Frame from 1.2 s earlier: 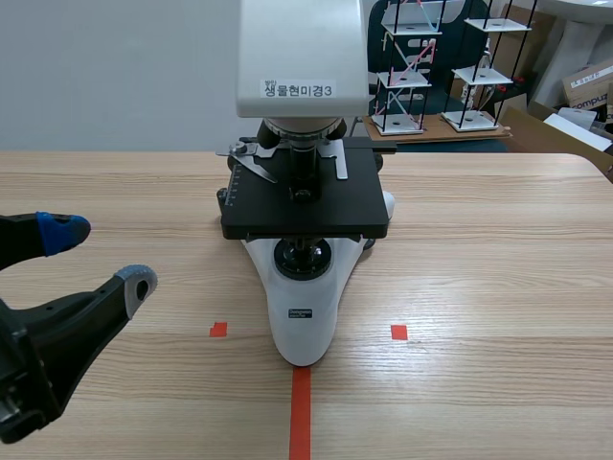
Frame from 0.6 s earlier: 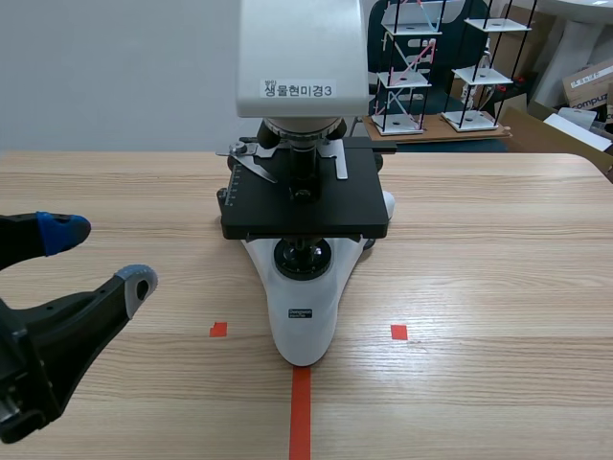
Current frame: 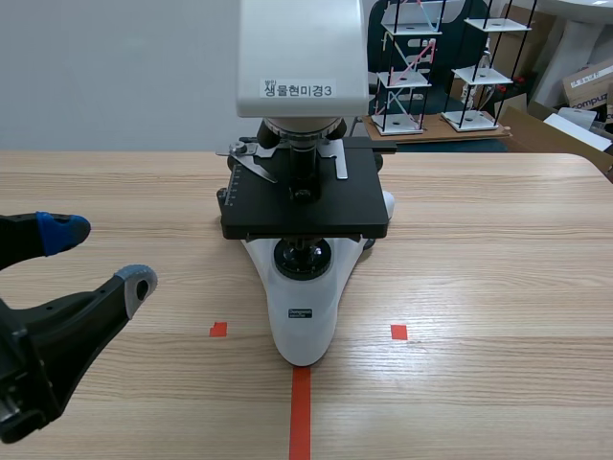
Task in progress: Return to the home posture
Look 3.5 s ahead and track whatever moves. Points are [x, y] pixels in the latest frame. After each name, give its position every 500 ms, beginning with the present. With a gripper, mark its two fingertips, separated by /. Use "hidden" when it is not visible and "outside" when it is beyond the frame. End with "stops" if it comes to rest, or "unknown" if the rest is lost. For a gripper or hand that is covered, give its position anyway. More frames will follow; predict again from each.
right gripper: outside outside [568, 131]/[484, 181] [553, 223]/[464, 297] [539, 215]/[450, 292] [533, 212]/[444, 289] stops

